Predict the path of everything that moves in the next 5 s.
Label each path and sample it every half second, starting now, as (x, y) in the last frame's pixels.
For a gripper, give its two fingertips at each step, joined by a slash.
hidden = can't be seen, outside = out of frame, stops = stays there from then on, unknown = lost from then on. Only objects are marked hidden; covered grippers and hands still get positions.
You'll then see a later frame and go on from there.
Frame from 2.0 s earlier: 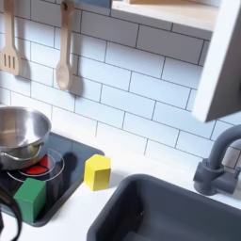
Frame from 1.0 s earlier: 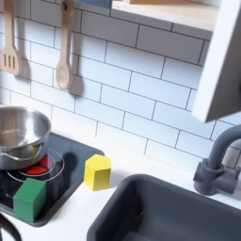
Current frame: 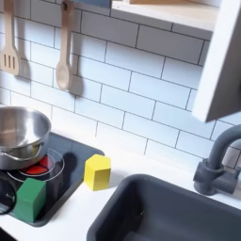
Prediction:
gripper: outside outside outside outside/(19, 233) outside/(28, 217) (6, 200)/(40, 207) (18, 199)/(53, 206) (19, 197)/(53, 203) (13, 199)/(47, 204) (18, 199)/(40, 202) (23, 200)/(40, 202)

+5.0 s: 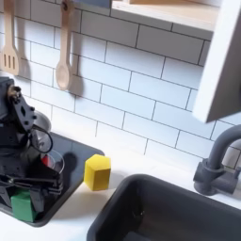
green rectangular block: (26, 201) (41, 212) (56, 222) (56, 223) (56, 224) (56, 225) (56, 224) (59, 221) stops
gripper: (23, 200)/(40, 202) (33, 208)/(50, 212) (54, 219)/(71, 224) (60, 219)/(77, 224) (56, 219)/(72, 224) (52, 222)/(69, 228) (52, 222)/(70, 228) (42, 218)/(76, 229) (46, 201)/(81, 210) (58, 188)/(92, 195) (67, 177)/(98, 184)

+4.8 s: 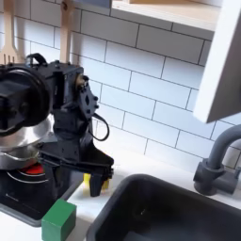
yellow pentagonal block: (98, 172) (98, 172) (101, 173) (103, 173) (102, 173) (99, 172) (98, 172) (99, 172) (100, 165) (96, 158) (84, 169)
gripper: (64, 181)/(96, 188) (76, 173)/(107, 179) (89, 170)/(119, 176) (91, 170)/(121, 176) (89, 169)/(118, 174) (89, 169)/(112, 173) (89, 170)/(112, 174) (91, 170)/(113, 174) (91, 165)/(114, 169) (88, 155)/(112, 158) (78, 162)/(104, 166)

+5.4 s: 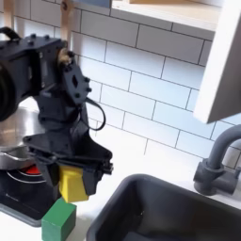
yellow pentagonal block: (73, 182) (64, 193) (59, 195) (56, 196) (55, 197) (58, 197) (61, 196) (61, 196) (61, 197) stops
gripper: (65, 177)/(92, 182) (55, 191)/(83, 198) (51, 192)/(79, 199) (45, 193)/(73, 199) (45, 194)/(73, 200) (51, 193)/(79, 200) (52, 193)/(80, 200) (52, 193)/(79, 200) (51, 195)/(78, 202) (50, 197)/(77, 204) (43, 198)/(80, 207)

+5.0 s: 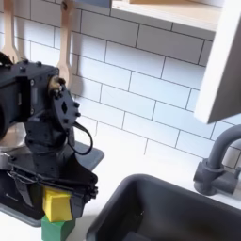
gripper: (43, 198)/(80, 207) (46, 192)/(82, 202) (52, 174)/(89, 183) (53, 158)/(91, 165) (33, 159)/(76, 167) (19, 211)/(67, 225) outside outside outside outside outside

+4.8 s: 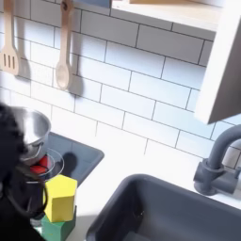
gripper: outside outside outside/(37, 228) outside/(27, 187) outside/(25, 160) outside/(33, 135) (24, 96)/(31, 97) (29, 66)/(29, 66) (23, 46)/(23, 46) (23, 34)/(23, 34) (26, 17)/(26, 17)

